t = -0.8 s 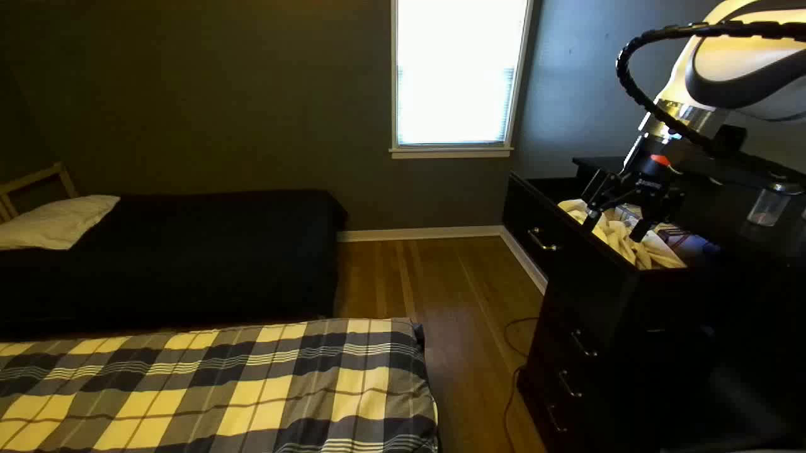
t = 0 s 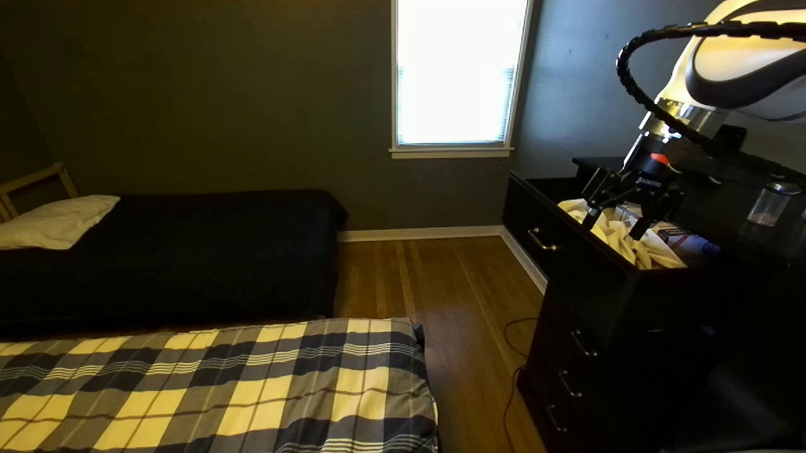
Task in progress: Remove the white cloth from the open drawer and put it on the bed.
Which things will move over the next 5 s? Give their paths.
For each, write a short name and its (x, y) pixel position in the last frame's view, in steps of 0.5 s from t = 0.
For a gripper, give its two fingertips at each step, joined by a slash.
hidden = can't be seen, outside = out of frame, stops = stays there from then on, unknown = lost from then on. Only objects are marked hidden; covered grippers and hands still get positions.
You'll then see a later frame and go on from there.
white cloth: (618, 235) (618, 235) (618, 235) (618, 235) (618, 235) (618, 235) (612, 221) (604, 201) (601, 171) (610, 126) (603, 102)
gripper: (634, 238)/(590, 229) (632, 213)/(591, 203) (631, 207)/(593, 197) (627, 218)/(589, 209) (611, 228)/(581, 222) (599, 227)/(591, 226) (597, 216)/(596, 216) (610, 150)/(609, 150) (623, 87)/(623, 87) (650, 5)/(650, 4) outside

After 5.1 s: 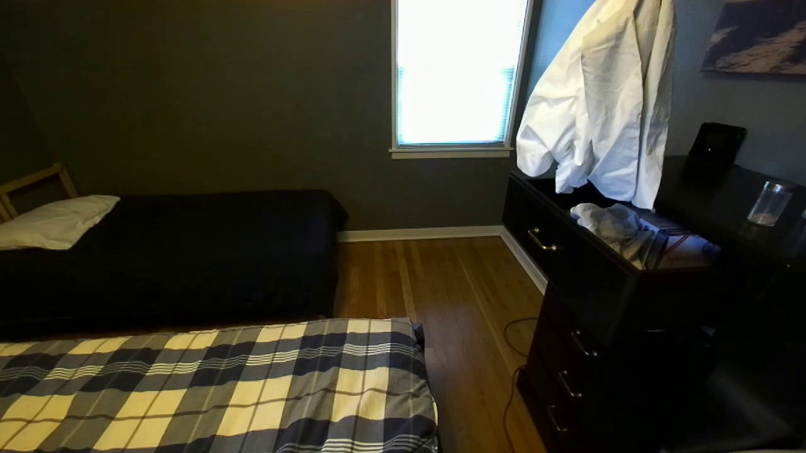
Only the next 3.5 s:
white cloth: (601, 101) (609, 97) (527, 147) (439, 201) (350, 254) (320, 360) (302, 424) (302, 424)
gripper: outside outside outside (398, 38)/(397, 37) (325, 134)/(325, 134) (310, 189)/(304, 188) (378, 149)/(356, 151) (503, 64)/(475, 71)

